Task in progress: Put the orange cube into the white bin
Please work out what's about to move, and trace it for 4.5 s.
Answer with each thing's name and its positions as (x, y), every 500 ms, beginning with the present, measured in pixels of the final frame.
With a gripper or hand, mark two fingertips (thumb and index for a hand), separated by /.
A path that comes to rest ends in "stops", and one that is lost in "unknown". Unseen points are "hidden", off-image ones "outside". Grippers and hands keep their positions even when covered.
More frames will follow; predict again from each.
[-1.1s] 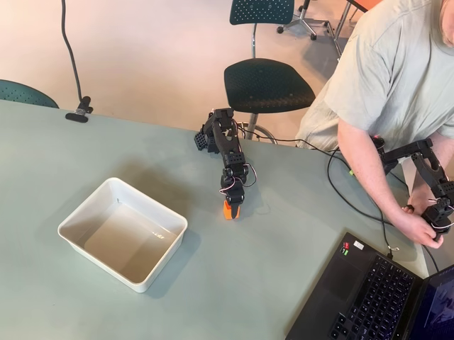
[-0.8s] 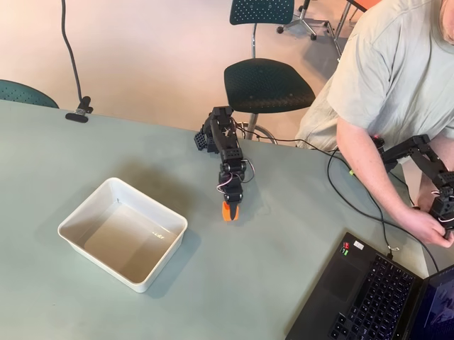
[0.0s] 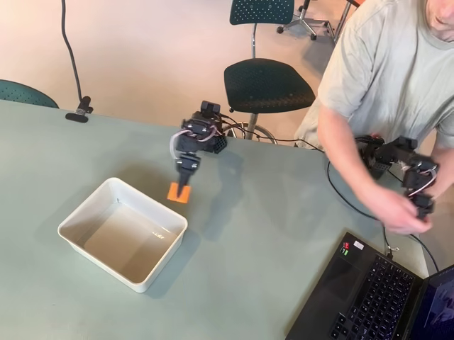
orange cube: (179, 193) (138, 233) (142, 254) (144, 259) stops
black robot gripper: (178, 197)/(182, 193) (142, 208)/(150, 206) (179, 186)/(183, 183) (195, 166)/(200, 163) (193, 169)/(199, 165) (195, 180)/(199, 176) (200, 176)/(200, 174) stops
hand on the left: (423, 216)/(431, 226) (400, 221)/(411, 234) (435, 188)/(446, 201) (433, 170)/(446, 182) (404, 180)/(415, 191) (389, 192)/(399, 202) (385, 191)/(399, 203) (364, 168)/(370, 180) (324, 122)/(321, 128) (307, 116)/(303, 122)
hand on the right: (414, 200)/(410, 207) (400, 219)/(393, 221) outside outside (410, 183)/(403, 188) (395, 192)/(389, 197) (393, 191)/(387, 197) (402, 190)/(399, 197) (417, 191)/(420, 200) outside

